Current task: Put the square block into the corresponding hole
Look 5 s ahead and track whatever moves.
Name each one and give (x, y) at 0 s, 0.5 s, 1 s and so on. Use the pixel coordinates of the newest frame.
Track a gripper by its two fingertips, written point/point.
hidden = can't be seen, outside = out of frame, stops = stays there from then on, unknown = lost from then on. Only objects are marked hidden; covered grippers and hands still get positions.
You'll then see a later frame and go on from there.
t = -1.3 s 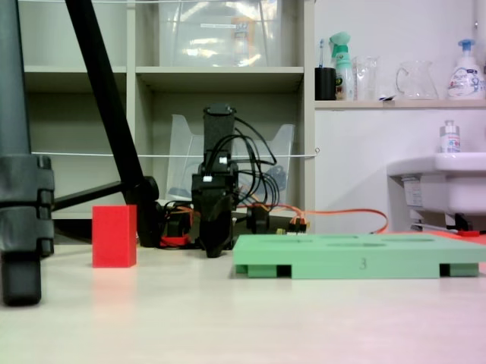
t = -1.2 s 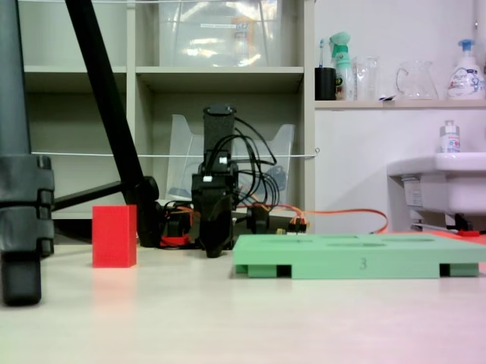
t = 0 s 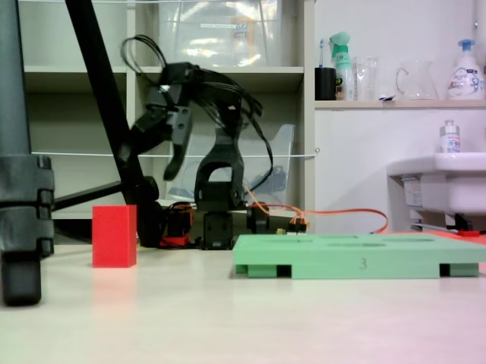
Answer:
red square block: (114, 236) (114, 236) (114, 236) (119, 234) (135, 223) (204, 197) (303, 184) (339, 206) (338, 224) (338, 233) (339, 233)
black robot gripper: (121, 161)/(167, 180) (93, 189)/(155, 208) (80, 210)/(148, 229) (91, 225)/(147, 232) (113, 218)/(160, 220) (182, 194)/(227, 195) (280, 183)/(324, 181) (317, 205)/(360, 202) (310, 224)/(359, 223) (294, 179)/(345, 182) (250, 164)/(273, 166)

